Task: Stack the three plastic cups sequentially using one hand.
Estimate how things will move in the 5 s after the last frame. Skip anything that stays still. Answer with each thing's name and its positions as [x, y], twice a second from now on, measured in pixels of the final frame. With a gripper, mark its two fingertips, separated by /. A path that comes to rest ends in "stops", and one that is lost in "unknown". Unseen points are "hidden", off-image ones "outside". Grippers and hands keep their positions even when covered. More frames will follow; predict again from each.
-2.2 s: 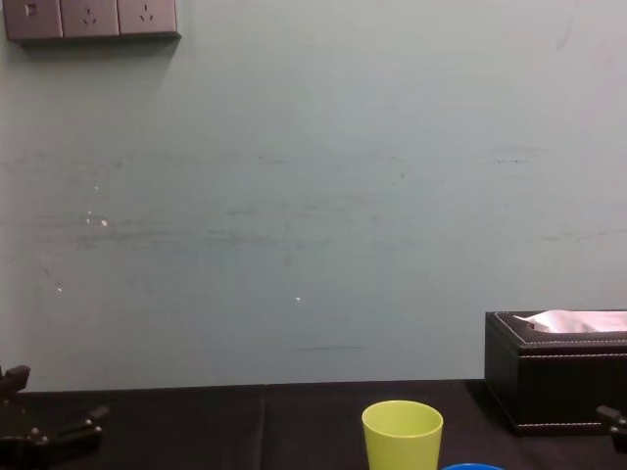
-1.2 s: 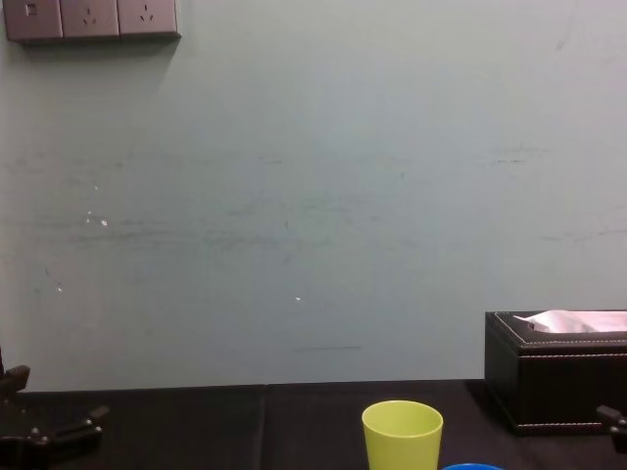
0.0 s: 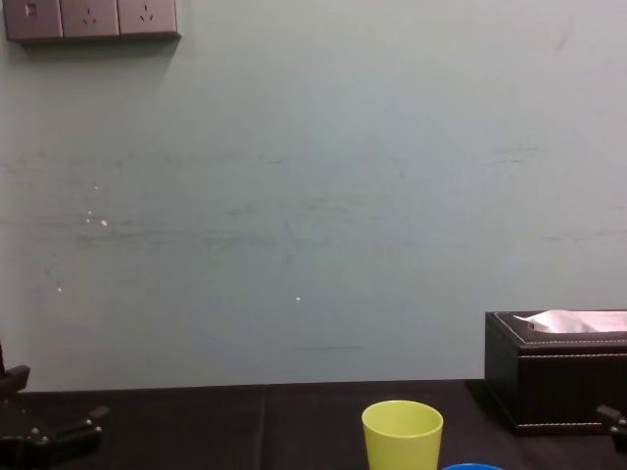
right gripper: [602, 413]/[625, 384] [620, 375]/[625, 349] outside outside outside outside outside outside outside outside outside

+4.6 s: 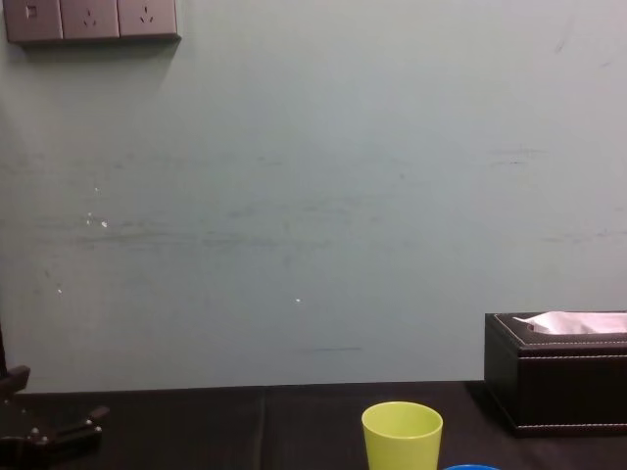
purple plastic cup: hidden hidden [500, 344] [426, 343] [407, 359] [404, 374] [403, 401] [402, 431] [402, 444] stops
right gripper: outside outside [464, 342]/[501, 324] [391, 342]/[424, 324] [373, 359]/[403, 339] [370, 376]/[399, 354] [368, 383]/[409, 358] [366, 388]/[422, 359] [390, 376]/[452, 346] [431, 352]/[493, 324] [542, 424]/[605, 386]

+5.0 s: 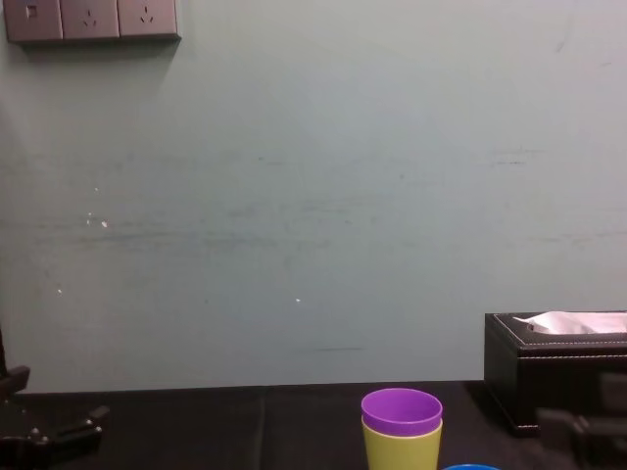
blue plastic cup: [472, 468] [472, 468] [472, 468] [472, 468] [472, 468] [472, 468] [472, 468] [472, 468] [469, 466] [459, 424] [425, 319]
right gripper: [542, 424]/[605, 386] outside outside outside outside outside outside outside outside [418, 427]/[471, 400] [385, 313]/[425, 298]

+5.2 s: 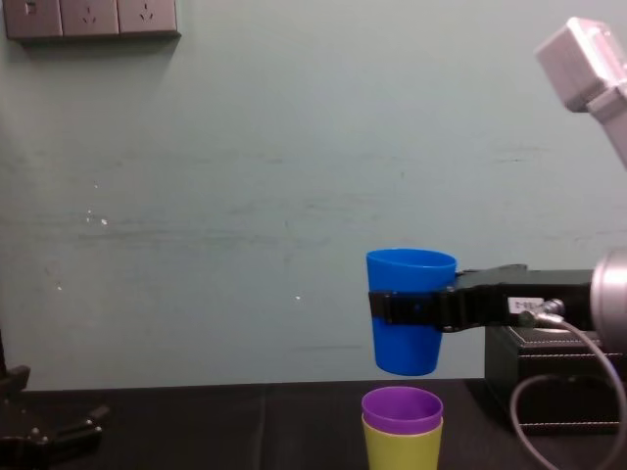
blue plastic cup: [409, 310] [401, 332] [399, 349] [397, 372] [396, 382] [398, 401] [400, 420] [402, 432] stops
right gripper: [372, 304]/[407, 290] [365, 327]/[397, 310] [364, 344]/[395, 326] [362, 368]/[393, 349] [359, 370]/[398, 348] [413, 369]/[468, 344] [467, 369]/[538, 340] [513, 397]/[594, 366] [539, 455]/[623, 421] stops

